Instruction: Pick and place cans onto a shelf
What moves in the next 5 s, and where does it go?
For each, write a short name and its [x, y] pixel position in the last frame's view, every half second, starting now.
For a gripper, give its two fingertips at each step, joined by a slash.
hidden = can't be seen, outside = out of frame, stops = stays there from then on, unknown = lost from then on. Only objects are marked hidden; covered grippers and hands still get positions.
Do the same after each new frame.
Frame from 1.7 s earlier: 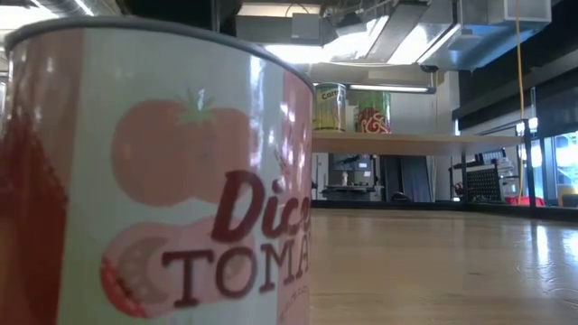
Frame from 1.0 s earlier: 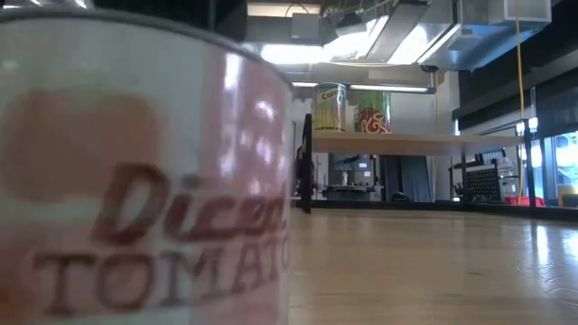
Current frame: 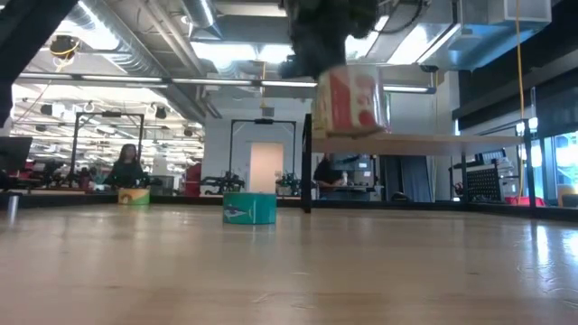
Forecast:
diced tomatoes can: [353, 101] [360, 145] [367, 188] [370, 200] [370, 200] [370, 200] [370, 200] [370, 200] [370, 200] [370, 200] [413, 172]
robot's left gripper: [343, 85]/[343, 85] [358, 156]/[358, 156] [360, 159]/[362, 158] [365, 150]/[368, 148] [333, 46]/[335, 41] outside outside outside stops
robot's right gripper: outside outside outside outside outside [422, 44]/[421, 45] [378, 119]/[371, 123] [350, 152]/[344, 154] [358, 179]/[352, 181] [359, 186]/[358, 187] [393, 155]/[393, 156]

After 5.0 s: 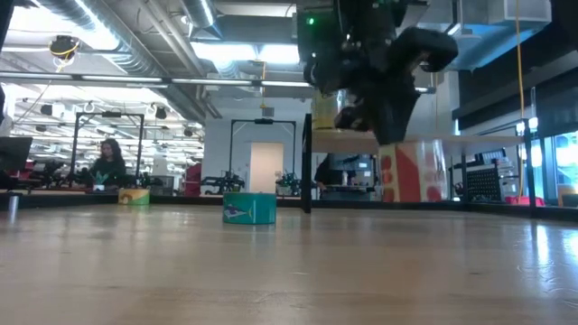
diced tomatoes can: [413, 172] [429, 109] [436, 71] [426, 79] [418, 94] [413, 109] [407, 123] [406, 126] stops
robot's right gripper: [393, 155]/[393, 156] [408, 97]/[408, 97] [431, 50]/[431, 50] [431, 64]/[431, 64] [412, 92]/[412, 92] [407, 116]/[408, 116] [405, 119]/[406, 120] [411, 90]/[412, 93] [409, 110]/[409, 110] [406, 121]/[406, 121] [403, 120]/[403, 120]

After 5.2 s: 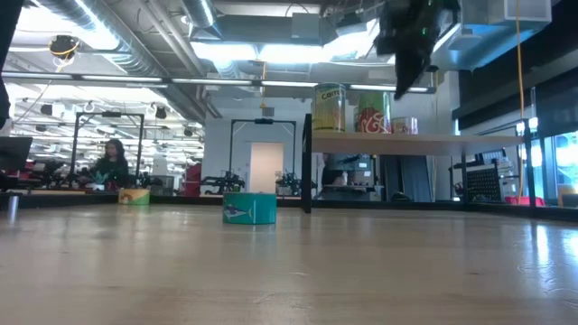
robot's left gripper: outside [276, 4]/outside outside outside outside outside outside outside outside outside outside
robot's right gripper: [395, 100]/[395, 100] outside outside outside outside outside outside outside outside outside outside

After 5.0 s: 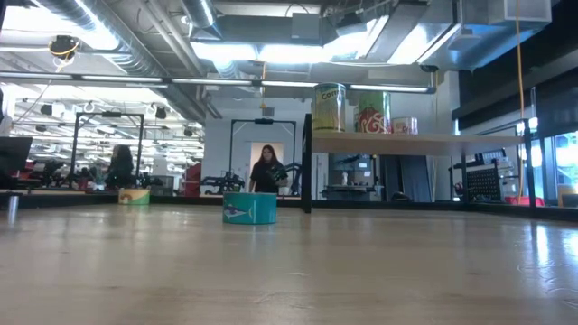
green can with orange fruit label: hidden hidden [440, 10] [424, 54] [420, 83] [417, 107] [415, 121] stops
robot's left gripper: outside outside outside outside outside outside outside outside [251, 37]/[251, 34] [255, 138]/[254, 137] [251, 168]/[251, 167]
robot's right gripper: outside outside outside [431, 43]/[431, 43] [420, 88]/[420, 88] [414, 113]/[415, 113] [416, 113]/[417, 115] [404, 77]/[405, 79] [412, 14]/[412, 17] outside/[422, 3] outside/[422, 3]

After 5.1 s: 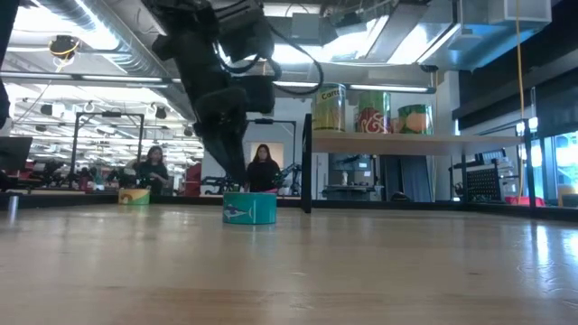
teal tuna can: [249, 209] [245, 209] [263, 209] [330, 110] [391, 137] [403, 178] [404, 215] [404, 215] [404, 215] [404, 215] [405, 210]
robot's left gripper: [249, 174]/[249, 173] [245, 189]/[246, 188] [259, 196]/[259, 196] [330, 96]/[331, 96] [379, 121]/[379, 121] [397, 187]/[397, 187] [395, 180]/[401, 176] [367, 11]/[371, 4] outside outside outside
robot's right gripper: outside/[422, 3] outside/[422, 3] outside/[422, 3] outside/[422, 3] [421, 8]/[421, 12] [420, 22]/[420, 26] [420, 18]/[420, 22] outside outside [404, 72]/[396, 78] [394, 162]/[386, 164]

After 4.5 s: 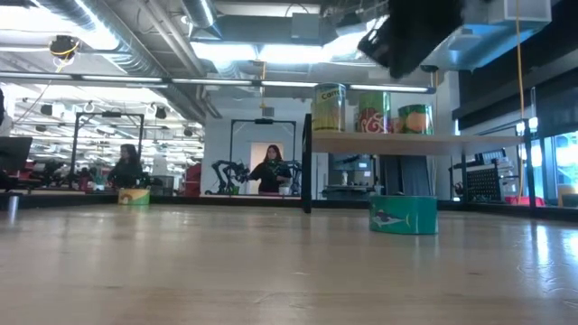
teal tuna can: [404, 215] [405, 210] [407, 206] [408, 201] [391, 216] stops
robot's right gripper: [404, 72]/[396, 78] [394, 162]/[386, 164] [382, 194]/[375, 195] [384, 196]/[376, 198] [373, 168]/[365, 171] [390, 157]/[381, 161] [379, 157]/[370, 161] [373, 170]/[365, 173] [369, 171]/[360, 174] [376, 197]/[367, 200] [377, 216]/[368, 218]

